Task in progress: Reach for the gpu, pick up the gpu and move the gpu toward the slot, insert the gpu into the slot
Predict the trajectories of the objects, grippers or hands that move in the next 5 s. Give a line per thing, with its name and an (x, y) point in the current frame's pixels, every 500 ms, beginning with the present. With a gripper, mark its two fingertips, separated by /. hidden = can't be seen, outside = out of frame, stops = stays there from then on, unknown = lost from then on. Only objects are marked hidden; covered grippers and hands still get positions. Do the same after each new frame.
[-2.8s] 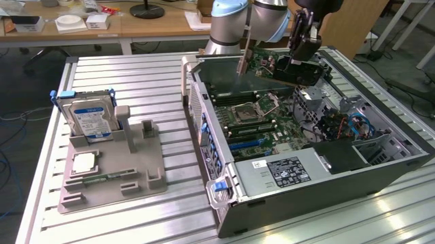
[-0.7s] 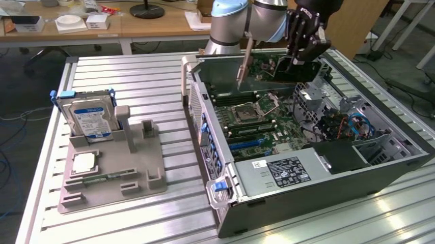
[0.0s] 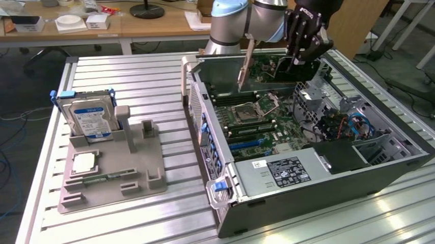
green graphics card: (278, 67) (278, 68) (278, 68) (277, 70) (277, 71) (277, 72) (277, 74) (276, 75) (275, 77) (274, 78) (272, 79)
gripper: (287, 69)/(291, 74) (287, 69)/(291, 74) (286, 70)/(290, 75) (286, 71)/(289, 76) (285, 72)/(289, 77) (286, 73)/(290, 77) (286, 74)/(289, 79) (285, 76)/(289, 81) (284, 78)/(288, 83) (283, 79)/(286, 83) (281, 79)/(284, 84)

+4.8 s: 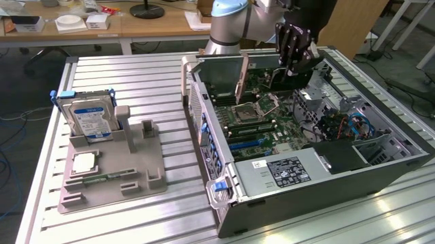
green graphics card: (273, 79) (271, 80) (270, 81) (269, 82) (269, 83) (268, 83) (267, 84) (267, 86) (267, 87) (265, 89) (264, 90)
gripper: (282, 79)/(285, 84) (280, 79)/(283, 84) (280, 80)/(283, 85) (280, 81)/(284, 87) (279, 83)/(283, 88) (277, 84)/(280, 89) (276, 85)/(279, 90) (277, 86)/(280, 92) (276, 88)/(279, 93) (275, 89)/(279, 95) (274, 91)/(277, 96)

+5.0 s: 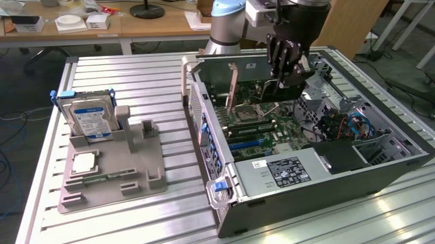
green graphics card: (264, 90) (262, 92) (261, 93) (260, 95) (259, 97) (258, 98) (257, 100) (257, 101) (256, 103) (256, 105) (256, 106)
gripper: (274, 91)/(277, 96) (273, 92)/(276, 97) (271, 94)/(275, 99) (270, 96)/(273, 101) (269, 97)/(272, 102) (268, 99)/(271, 104) (267, 101)/(270, 106) (267, 102)/(270, 107) (266, 103)/(270, 109) (266, 105)/(269, 110) (265, 107)/(268, 113)

